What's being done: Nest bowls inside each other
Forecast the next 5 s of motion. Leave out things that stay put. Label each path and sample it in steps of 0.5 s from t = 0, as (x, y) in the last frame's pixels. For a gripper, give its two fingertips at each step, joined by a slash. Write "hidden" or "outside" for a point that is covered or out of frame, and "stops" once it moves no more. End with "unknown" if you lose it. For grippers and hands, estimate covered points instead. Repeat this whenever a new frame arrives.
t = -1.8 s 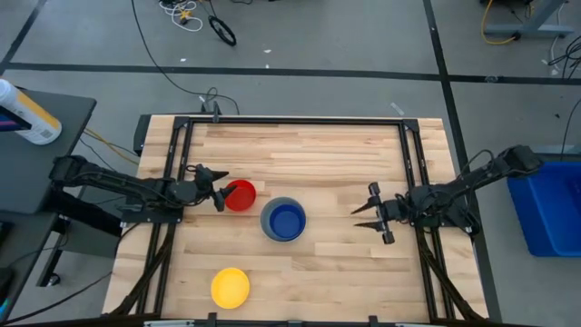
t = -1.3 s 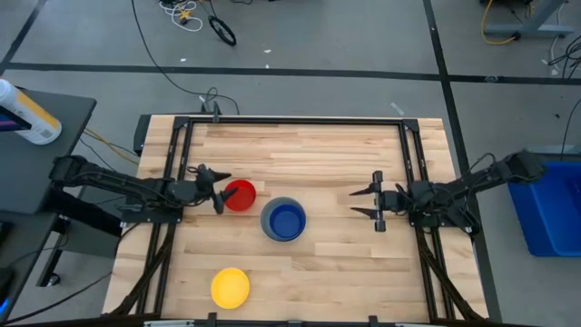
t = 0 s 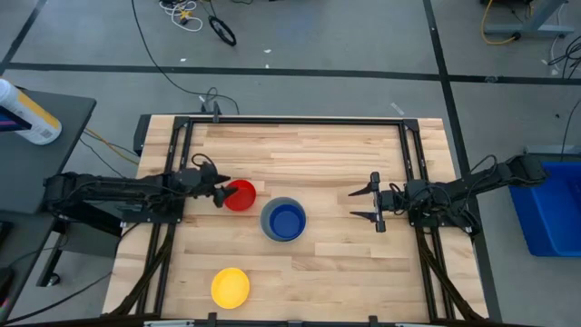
red bowl: (240, 195) (240, 195) (240, 195) (240, 195) (243, 194) (246, 192) (249, 191) (251, 197) (264, 206) (277, 212) (279, 215)
robot's left gripper: (230, 179)/(238, 189) (232, 181)/(240, 191) (237, 182)/(243, 190) (239, 182)/(243, 189) (240, 184)/(242, 188) (242, 184)/(242, 184) (248, 174)/(248, 174) (250, 181)/(250, 181) (260, 185)/(260, 185) (280, 193)/(280, 193) (280, 197)/(280, 197)

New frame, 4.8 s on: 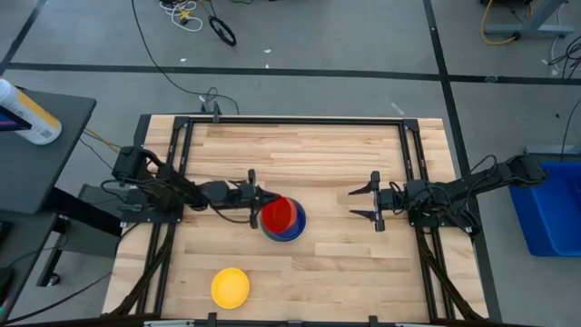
robot's left gripper: (280, 196)/(280, 196) (282, 197)/(282, 197) (283, 199)/(283, 199) (281, 201)/(281, 201) (281, 204)/(281, 204) (284, 200)/(285, 208) (285, 192)/(287, 210) (288, 186)/(290, 200) (288, 190)/(289, 198) (287, 194)/(288, 206) (291, 191)/(292, 202)

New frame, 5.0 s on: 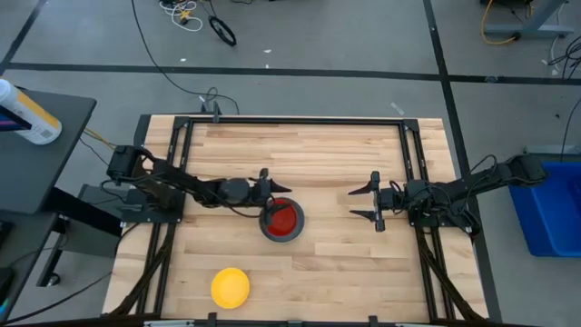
robot's left gripper: (291, 191)/(292, 202) (297, 191)/(299, 202) (298, 193)/(300, 205) (275, 202)/(276, 215) (247, 230)/(247, 243) (235, 250)/(233, 265) (234, 257)/(232, 272) (236, 267)/(234, 281) (237, 264)/(236, 278) (237, 263)/(236, 273) (237, 266)/(236, 270)
robot's right gripper: (349, 211)/(348, 194) (349, 211)/(348, 194) (349, 210)/(348, 195) (350, 211)/(348, 199) stops

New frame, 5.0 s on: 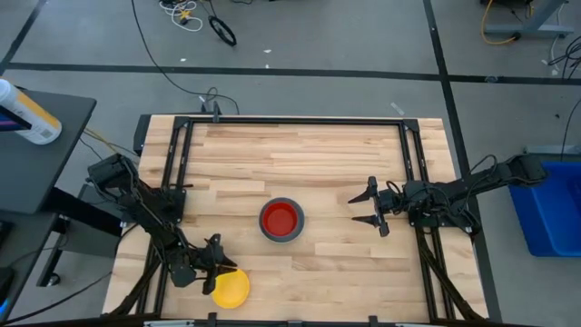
yellow bowl: (231, 288) (234, 280) (242, 268) (251, 256) (261, 246) (266, 234) (271, 222) (273, 217) (272, 218) (269, 221) (269, 224)
robot's left gripper: (237, 266)/(236, 270) (238, 264)/(238, 264) (243, 249)/(243, 249) (256, 238)/(256, 238) (260, 229)/(260, 229) (271, 209)/(271, 209) (275, 199)/(275, 199) (275, 196)/(275, 196) (274, 198)/(274, 198) (273, 203)/(273, 203) (274, 208)/(274, 208)

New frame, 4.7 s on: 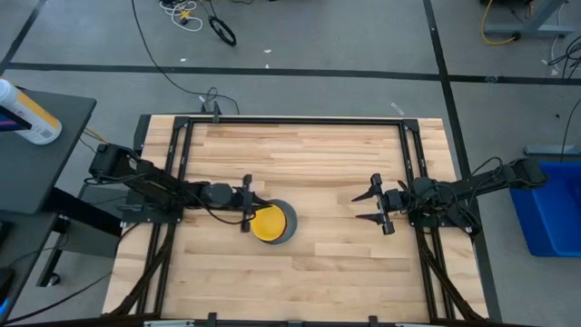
robot's left gripper: (272, 205)/(272, 205) (275, 208)/(275, 208) (273, 212)/(273, 212) (275, 209)/(275, 210) (275, 204)/(274, 216) (281, 197)/(279, 213) (258, 187)/(257, 203) (236, 190)/(234, 206) (228, 195)/(225, 211) (224, 200)/(220, 216) (224, 206)/(218, 221)
robot's right gripper: (355, 216)/(352, 201) (355, 217)/(351, 200) (355, 218)/(351, 201) (355, 218)/(351, 202) (355, 217)/(351, 203) (355, 216)/(352, 204) (358, 219)/(354, 209) (374, 218)/(369, 208) (373, 221)/(368, 211) (374, 232)/(367, 221) (383, 246)/(373, 234)

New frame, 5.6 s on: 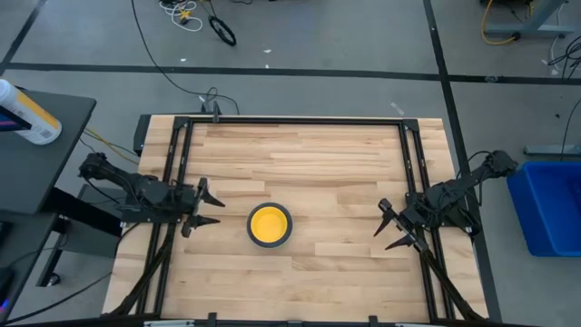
robot's left gripper: (225, 205)/(221, 220) (223, 209)/(217, 224) (225, 205)/(220, 220) (232, 184)/(231, 198) (231, 178)/(230, 192) (227, 173)/(227, 188) (228, 180)/(227, 195) stops
robot's right gripper: (385, 249)/(374, 236) (393, 251)/(380, 236) (371, 226)/(364, 209) (360, 201)/(359, 185) (361, 196)/(360, 182) (361, 196)/(359, 184) (361, 196)/(359, 185) (361, 197)/(360, 188) (363, 203)/(361, 193) (362, 188)/(362, 176) (360, 186)/(362, 174)

